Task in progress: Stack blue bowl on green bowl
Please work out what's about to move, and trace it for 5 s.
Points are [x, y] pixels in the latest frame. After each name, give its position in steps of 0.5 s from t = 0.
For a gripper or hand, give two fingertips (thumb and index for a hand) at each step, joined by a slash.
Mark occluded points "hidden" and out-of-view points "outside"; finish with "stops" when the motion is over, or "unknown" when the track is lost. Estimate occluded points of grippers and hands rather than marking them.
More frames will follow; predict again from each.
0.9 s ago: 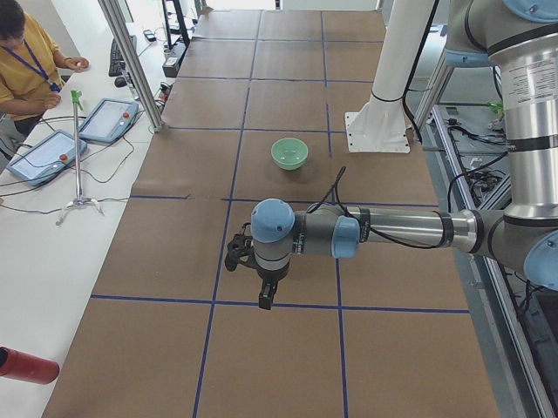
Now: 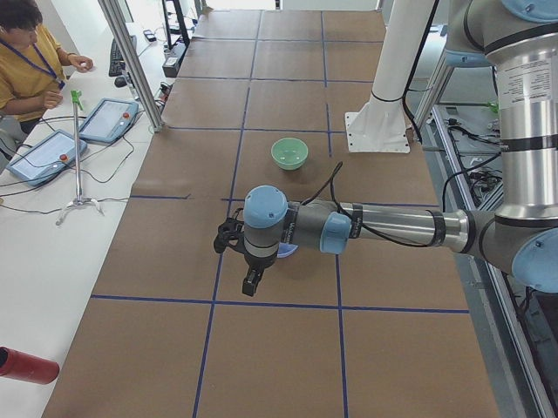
blue bowl: [276, 241] [276, 241] [276, 241] [276, 241] [277, 235] [280, 206] [284, 180] [287, 153] stops
robot gripper: [248, 295]/[252, 289] [255, 286]/[259, 279] [263, 277]/[266, 269] [268, 270]/[270, 264] [273, 257]/[274, 253] [278, 226]/[280, 222] [285, 197]/[286, 192] [292, 167]/[292, 163] [294, 162]/[294, 156] [290, 172]/[290, 166] [277, 194]/[278, 187]
human hand on the left: [59, 93]/[64, 98] [60, 92]/[65, 97] [61, 90]/[66, 96] [62, 88]/[67, 94] [68, 80]/[73, 87] [76, 71]/[81, 78] stops
human hand on the right: [83, 70]/[91, 67] [90, 56]/[97, 52] [97, 44]/[103, 39] [94, 44]/[99, 39] [88, 50]/[94, 47] [80, 62]/[88, 63] [78, 64]/[86, 66] [75, 67]/[83, 70] stops

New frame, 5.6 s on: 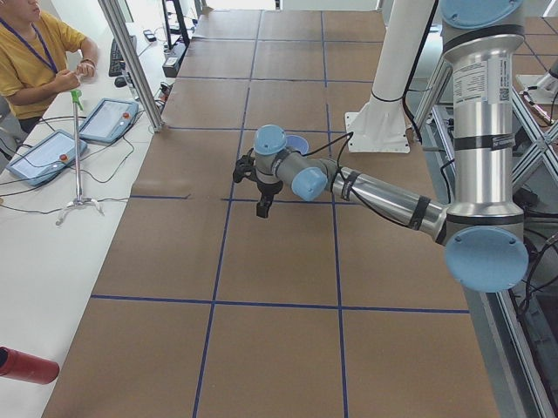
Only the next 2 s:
robot gripper: [262, 218]/[264, 211] [259, 255]/[262, 248] [261, 285]/[264, 278] [262, 306]/[265, 300] [262, 306]/[265, 300]
human hand on the left: [71, 71]/[78, 79] [71, 76]/[77, 85] [71, 83]/[75, 95] [72, 90]/[76, 102] [74, 91]/[83, 102]

